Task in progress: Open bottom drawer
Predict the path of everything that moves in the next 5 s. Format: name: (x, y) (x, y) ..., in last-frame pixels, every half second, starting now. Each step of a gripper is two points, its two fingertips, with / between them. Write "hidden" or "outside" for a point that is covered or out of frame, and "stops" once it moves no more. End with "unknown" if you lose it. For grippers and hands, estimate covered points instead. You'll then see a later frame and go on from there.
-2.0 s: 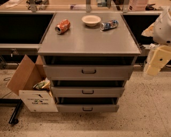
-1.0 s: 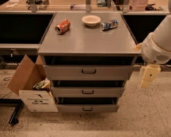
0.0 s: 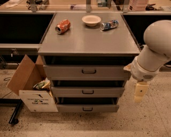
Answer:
robot gripper with yellow fingers: (124, 68)/(137, 104) (119, 82)/(132, 116) (113, 95)/(125, 126) (109, 100)/(121, 129) (108, 102)/(121, 130) (108, 106)/(121, 130) (110, 111)/(122, 132) (109, 111)/(121, 132) (107, 112)/(118, 133) (105, 109)/(114, 131) (105, 107)/(114, 128)

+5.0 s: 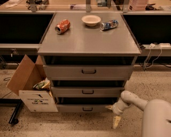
grey drawer with black handle: (88, 105) (88, 105) (88, 105) (88, 105) (88, 105) (88, 105) (88, 106) (88, 108) (88, 111) stops
robot gripper with yellow fingers: (105, 107)/(114, 128) (105, 105)/(113, 127) (104, 104)/(110, 125) (103, 103)/(108, 124) (102, 103)/(107, 123) (101, 102)/(105, 123) (100, 103)/(103, 120) (101, 109)/(103, 118) (103, 115)/(103, 121) (102, 112)/(104, 122) (103, 105)/(107, 127)

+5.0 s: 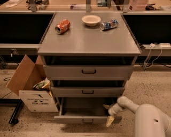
grey drawer with black handle: (88, 111) (88, 111) (88, 111) (88, 112) (88, 113) (88, 115) stops
robot gripper with yellow fingers: (103, 105)/(107, 127) (102, 107)/(107, 129) (102, 111)/(109, 133) (102, 114)/(106, 132) (102, 119)/(105, 131) (103, 122)/(104, 129) (103, 123)/(105, 130) (103, 123)/(105, 130) (104, 123)/(105, 130) (104, 123)/(106, 131) (104, 121)/(109, 134)

